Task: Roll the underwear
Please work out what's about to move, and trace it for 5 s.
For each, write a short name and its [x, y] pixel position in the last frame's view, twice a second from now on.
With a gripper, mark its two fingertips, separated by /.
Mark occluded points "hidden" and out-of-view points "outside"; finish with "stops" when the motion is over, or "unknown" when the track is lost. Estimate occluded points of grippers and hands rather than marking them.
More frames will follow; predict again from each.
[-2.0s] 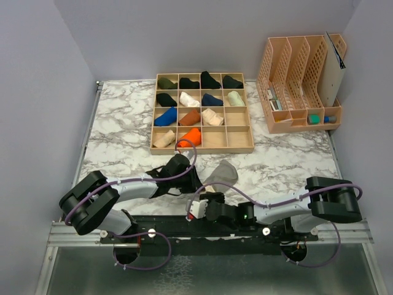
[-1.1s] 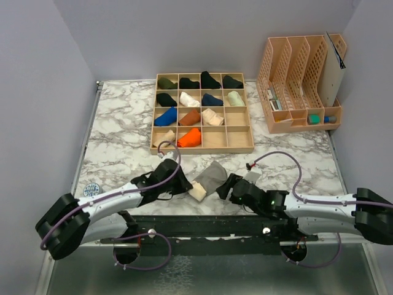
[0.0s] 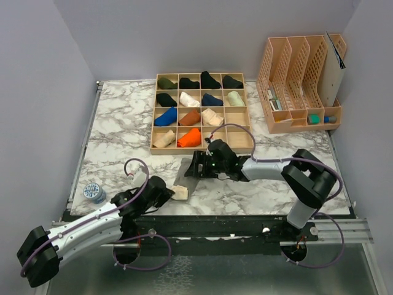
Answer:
grey underwear with cream waistband: [186, 179] [187, 178] [188, 178] [188, 178] [188, 178] [190, 178] [194, 179] [196, 178] stops
robot's left gripper: [171, 194]/[172, 192] [171, 191]/[173, 190] [171, 192]/[173, 190] [172, 192]/[174, 190] [172, 192]/[174, 190] [171, 192]/[176, 187] [169, 191]/[179, 183] [171, 196]/[186, 187] [175, 195]/[189, 185] [180, 191]/[189, 185] [185, 188]/[186, 187]
robot's right gripper: [186, 175]/[199, 175] [195, 205]/[196, 188] [186, 208]/[183, 196] [184, 200]/[182, 192] [183, 198]/[182, 195] [183, 197]/[183, 197] [189, 195]/[189, 195] [192, 195]/[193, 194] stops

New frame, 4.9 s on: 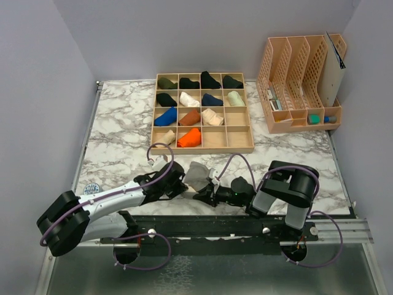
grey underwear with cream waistband: [197, 179] [198, 180] [199, 180] [201, 176] [201, 175] stops
robot's left gripper: [185, 188]/[185, 187] [178, 189]/[188, 183] [175, 189]/[190, 181] [178, 191]/[192, 186] [184, 186]/[194, 182] [191, 181]/[195, 180] stops
robot's right gripper: [194, 195]/[194, 194] [198, 199]/[198, 199] [200, 197]/[200, 197] [200, 189]/[201, 189] [201, 189]/[201, 189] [202, 188]/[203, 189] [206, 186]/[211, 187] [206, 190]/[210, 180] [199, 197]/[200, 186] [200, 192]/[201, 183] [199, 184]/[200, 181]

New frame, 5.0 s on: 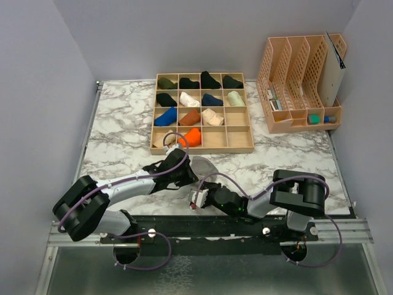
grey underwear with cream waistband: [203, 173] [198, 176] [192, 179] [190, 181] [190, 183] [191, 183] [192, 184] stops
robot's left gripper: [194, 181]/[197, 180] [184, 187]/[194, 182] [172, 186]/[186, 179] [173, 188]/[187, 182] [176, 187]/[189, 180] [185, 184]/[188, 182] [185, 185]/[187, 183] stops
robot's right gripper: [199, 184]/[200, 181] [195, 189]/[196, 187] [192, 191]/[192, 189] [191, 189]/[192, 188] [192, 190]/[192, 189] [193, 190]/[194, 189] [196, 188]/[200, 182] [195, 180]/[204, 167] [194, 198]/[198, 178] [193, 201]/[195, 183] [193, 195]/[194, 190]

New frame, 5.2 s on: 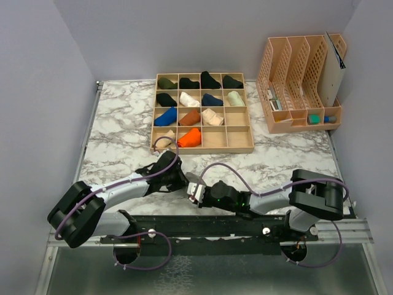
grey underwear with cream waistband: [194, 186] [193, 189] [193, 190] [193, 191] [196, 190] [196, 190] [192, 190] [190, 189] [187, 188] [186, 184] [187, 179]
robot's left gripper: [186, 186]/[190, 184] [178, 188]/[189, 182] [175, 191]/[187, 185] [184, 188]/[191, 184] [190, 185]/[194, 183] [188, 186]/[193, 184] [188, 187]/[193, 184] [183, 189]/[194, 183] [176, 188]/[191, 178] [168, 184]/[183, 172] [167, 185]/[182, 174]
robot's right gripper: [192, 195]/[193, 190] [191, 196]/[192, 193] [194, 194]/[196, 193] [196, 193]/[197, 191] [198, 184]/[205, 177] [195, 200]/[202, 189] [191, 198]/[197, 190] [190, 198]/[197, 189] [187, 195]/[194, 186] [187, 190]/[195, 183] [188, 186]/[197, 179]

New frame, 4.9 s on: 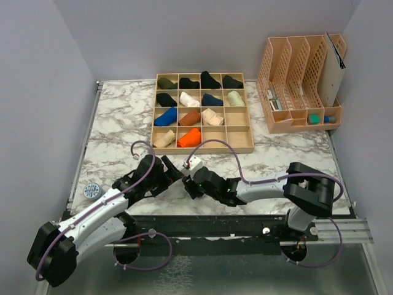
grey underwear with cream waistband: [187, 180] [190, 178] [190, 177] [196, 169] [220, 135] [236, 113] [236, 116] stops
robot's left gripper: [167, 186]/[182, 174] [174, 181]/[189, 172] [176, 179]/[189, 171] [160, 177]/[174, 164] [157, 178]/[172, 165] [163, 179]/[178, 168] [165, 178]/[180, 167] [165, 178]/[181, 167] [166, 179]/[181, 168] stops
robot's right gripper: [187, 187]/[195, 180] [194, 188]/[201, 181] [194, 186]/[196, 184] [205, 180]/[207, 178] [232, 139]/[234, 138] [246, 118]/[248, 116] [243, 117]/[244, 114] [240, 120]/[241, 118] [234, 122]/[238, 114] [237, 125]/[243, 111] [231, 120]/[242, 108]

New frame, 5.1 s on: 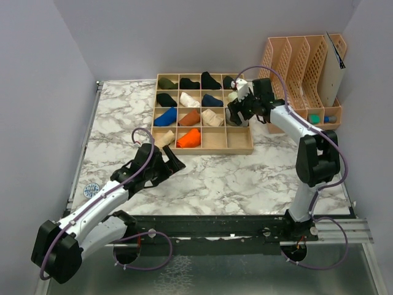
robot's left gripper: [168, 175]/[184, 165] [168, 176]/[184, 166] [168, 176]/[184, 166] [168, 177]/[184, 167] [168, 176]/[185, 166] [169, 175]/[185, 166] [168, 175]/[185, 165] [166, 172]/[183, 164] [165, 174]/[182, 165] [164, 174]/[181, 165] [157, 143]/[178, 138]
robot's right gripper: [230, 120]/[242, 110] [234, 122]/[245, 116] [231, 116]/[241, 110] [231, 120]/[236, 116] [229, 120]/[234, 115] [227, 123]/[237, 115] [233, 120]/[244, 113] [234, 124]/[243, 120] [234, 125]/[244, 119] [233, 124]/[243, 119] [240, 98]/[260, 91]

